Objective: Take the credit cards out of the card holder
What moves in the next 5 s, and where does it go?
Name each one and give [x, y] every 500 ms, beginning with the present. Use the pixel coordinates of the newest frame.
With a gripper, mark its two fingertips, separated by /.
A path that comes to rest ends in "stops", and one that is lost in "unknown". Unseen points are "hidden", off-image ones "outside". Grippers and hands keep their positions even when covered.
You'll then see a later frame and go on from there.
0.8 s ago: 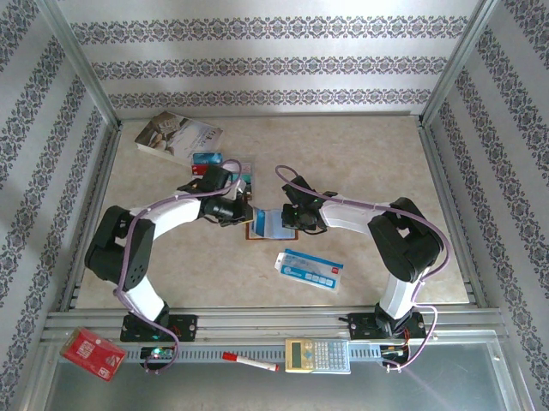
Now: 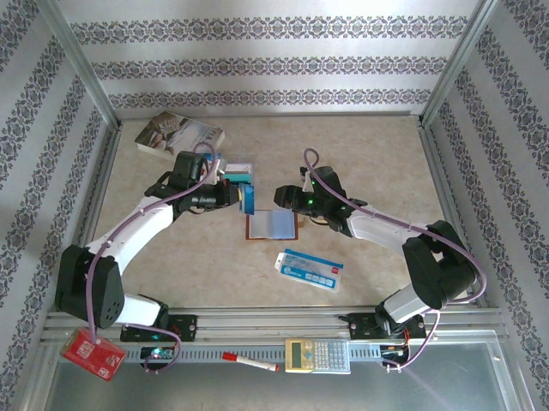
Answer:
blue credit card: [247, 199] [209, 168] [201, 160] [200, 160] [201, 160] [203, 160] stops
robot's left gripper: [240, 197]/[241, 197] [205, 169]/[205, 169] [198, 151]/[198, 151] [197, 160]/[197, 160] [198, 159]/[198, 158] [202, 162]/[202, 161] [205, 159]/[205, 159] [203, 160]/[204, 153] [199, 160]/[202, 150] [192, 180]/[216, 164] [157, 186]/[188, 179]
robot's right gripper: [275, 196]/[286, 200] [272, 194]/[286, 199] [276, 198]/[292, 204] [277, 200]/[293, 206] [279, 203]/[296, 208] [280, 204]/[297, 209] [281, 205]/[298, 210] [281, 205]/[298, 211] [284, 204]/[303, 209] [297, 189]/[321, 193] [372, 171]/[403, 184]

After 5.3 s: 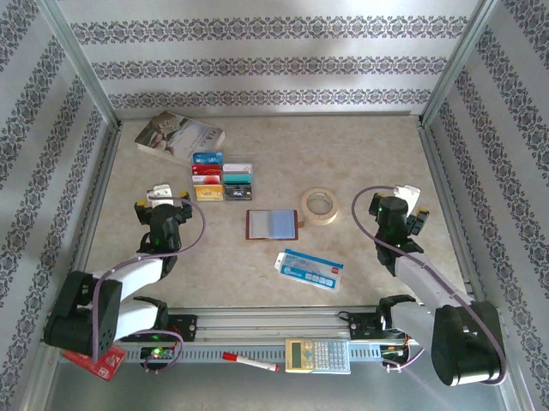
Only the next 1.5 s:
robot's left gripper: [146, 199]/[178, 193] [164, 199]/[194, 200] [155, 190]/[185, 188] [156, 192]/[186, 190]
robot's right gripper: [385, 197]/[416, 208] [369, 193]/[400, 198] [359, 192]/[388, 194] [361, 187]/[391, 190]

